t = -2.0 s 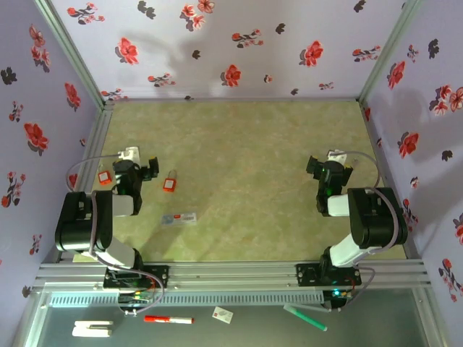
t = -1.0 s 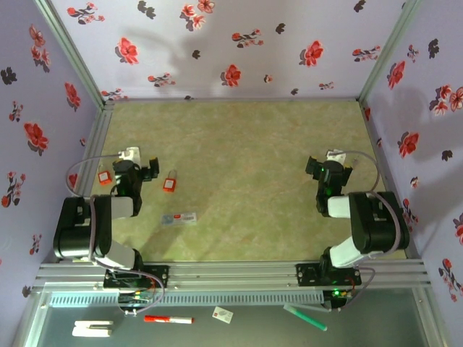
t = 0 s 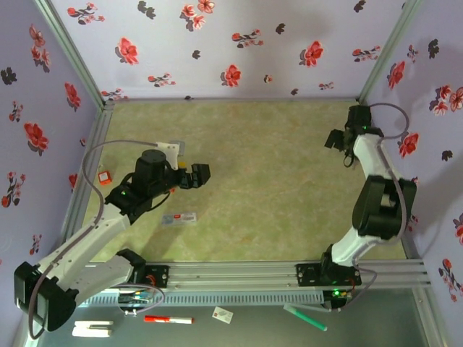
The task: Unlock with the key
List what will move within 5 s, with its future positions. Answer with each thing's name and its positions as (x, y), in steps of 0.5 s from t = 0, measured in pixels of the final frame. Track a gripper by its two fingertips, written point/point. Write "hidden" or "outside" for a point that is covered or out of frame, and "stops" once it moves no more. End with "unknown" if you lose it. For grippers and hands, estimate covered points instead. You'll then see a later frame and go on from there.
small metal keys on a ring: (354, 163) (354, 163) (354, 163) (354, 163) (353, 164) hidden (239, 119) (226, 131) (221, 137) stops
robot's left gripper: (186, 164)/(208, 166) (184, 171)/(207, 172) (186, 173)/(208, 173) (185, 173)/(208, 173) (185, 173)/(208, 173) (196, 165)/(216, 159) (217, 143)/(223, 124) (226, 147)/(223, 124) (226, 140)/(221, 122) (220, 135)/(218, 125) (215, 133)/(214, 128)
robot's right gripper: (333, 144)/(357, 154) (348, 151)/(364, 159) (353, 152)/(363, 159) (351, 154)/(359, 160) (354, 157)/(354, 157) (314, 123)/(314, 123) (245, 113)/(245, 113) (230, 121)/(230, 121) (223, 130)/(223, 130) (225, 134)/(225, 134) (225, 135)/(225, 135)

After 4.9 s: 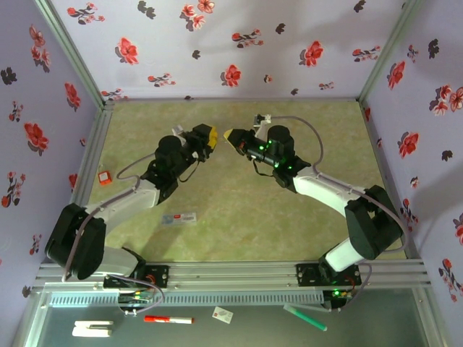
small metal keys on a ring: (219, 138) (219, 140) (218, 138) (215, 136) (213, 142) (201, 173) (182, 192) (178, 194) stops
robot's left gripper: (215, 132)/(214, 126) (213, 134)/(213, 133) (212, 127)/(212, 126) (214, 125)/(214, 125) (215, 125)/(215, 125) (198, 136)/(203, 126) (185, 150)/(194, 137) (174, 190)/(187, 185) (177, 187)/(186, 185) stops
robot's right gripper: (226, 135)/(226, 135) (225, 137)/(225, 137) (225, 130)/(227, 139) (219, 136)/(219, 140) (218, 138)/(218, 140) (225, 146)/(225, 146) (238, 157)/(243, 161) (246, 172)/(258, 177) stops

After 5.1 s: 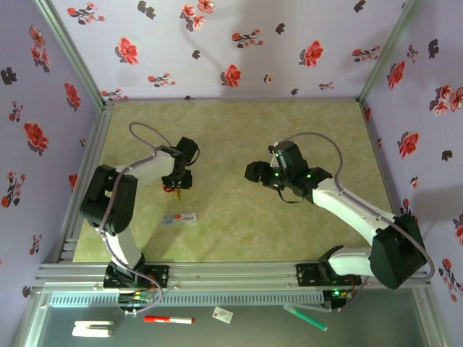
robot's left gripper: (174, 185)/(183, 185) (172, 184)/(184, 185) (176, 184)/(185, 185) (174, 185)/(179, 186) (178, 183)/(178, 183) (205, 149)/(205, 149) (216, 151)/(216, 151) (212, 146)/(212, 146) (222, 157)/(222, 158) (225, 165)/(225, 165) (209, 155)/(225, 156)
robot's right gripper: (247, 173)/(260, 178) (247, 175)/(260, 180) (248, 176)/(261, 180) (249, 176)/(261, 180) (249, 177)/(261, 182) (238, 151)/(246, 161) (221, 140)/(223, 154) (222, 150)/(223, 165) (221, 148)/(220, 162) (223, 158)/(223, 158) (227, 163)/(227, 163)

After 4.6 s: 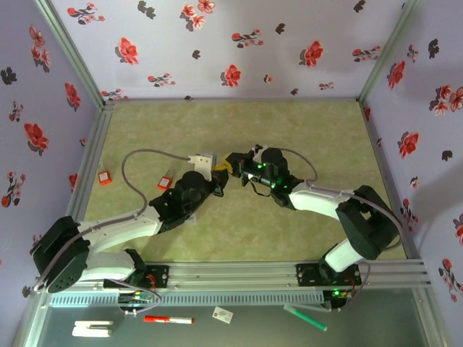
small metal keys on a ring: hidden hidden (231, 185) (229, 187) hidden hidden hidden (244, 214) stops
robot's left gripper: (223, 166)/(227, 167) (209, 151)/(225, 150) (219, 168)/(228, 165) (221, 175)/(227, 173) (195, 181)/(204, 177) (191, 183)/(200, 179) (190, 186)/(200, 181) stops
robot's right gripper: (223, 159)/(223, 159) (227, 165)/(227, 165) (228, 179)/(228, 179) (225, 183)/(225, 183) (236, 206)/(236, 206) (239, 208)/(241, 206) (238, 209)/(242, 206) (244, 211)/(248, 208) (249, 212)/(249, 212) (245, 202)/(256, 201) (244, 211)/(255, 216)

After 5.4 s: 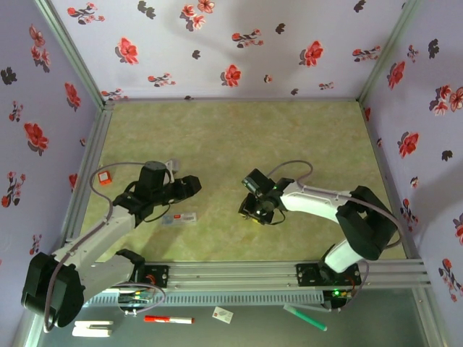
small metal keys on a ring: (245, 214) (244, 215) hidden hidden (234, 189) (234, 189) (232, 188) (219, 170) (217, 168) stops
robot's left gripper: (189, 189)/(200, 184) (189, 190)/(200, 185) (210, 194)/(219, 188) (228, 191)/(232, 182) (233, 192)/(234, 181) (235, 184)/(235, 180) (233, 182)/(233, 182) (216, 158)/(216, 158) (214, 159)/(214, 159) (214, 156)/(215, 156) (215, 152)/(215, 152)
robot's right gripper: (244, 213)/(253, 218) (249, 217)/(250, 218) (254, 202)/(254, 202) (249, 188)/(249, 188) (240, 185)/(240, 185) (239, 188)/(239, 188) (239, 188)/(239, 188) (225, 157)/(233, 163) (220, 164)/(226, 169) (216, 165)/(219, 169) (215, 165)/(216, 167)

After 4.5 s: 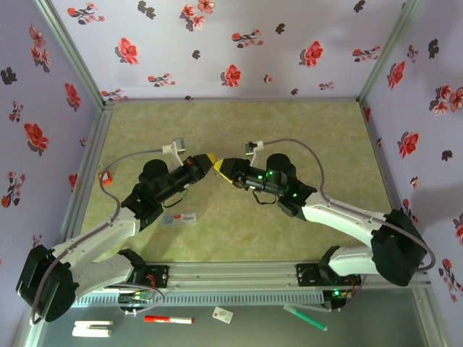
small metal keys on a ring: (216, 168) (217, 166) (217, 164) (218, 163) (222, 168) (228, 176) (232, 179) (234, 179) (230, 178) (211, 179) (213, 173)
red padlock: hidden hidden hidden hidden hidden (166, 181) (166, 181) (164, 182) (170, 180) (190, 171) (203, 162)
robot's left gripper: (214, 156)/(214, 156) (215, 152)/(215, 152) (216, 154)/(216, 154) (217, 153)/(217, 153) (178, 155)/(186, 141) (156, 187)/(181, 182) (155, 181)/(172, 183) (156, 182)/(170, 184) (164, 183)/(172, 183) (191, 173)/(194, 166) (207, 165)/(207, 157)
robot's right gripper: (216, 166)/(219, 169) (215, 165)/(216, 167) (216, 166)/(216, 167) (217, 166)/(217, 166) (227, 175)/(227, 175) (234, 181)/(234, 182) (237, 182)/(238, 183) (239, 184)/(239, 184) (237, 181)/(237, 182) (216, 183)/(216, 183) (215, 177)/(216, 177)

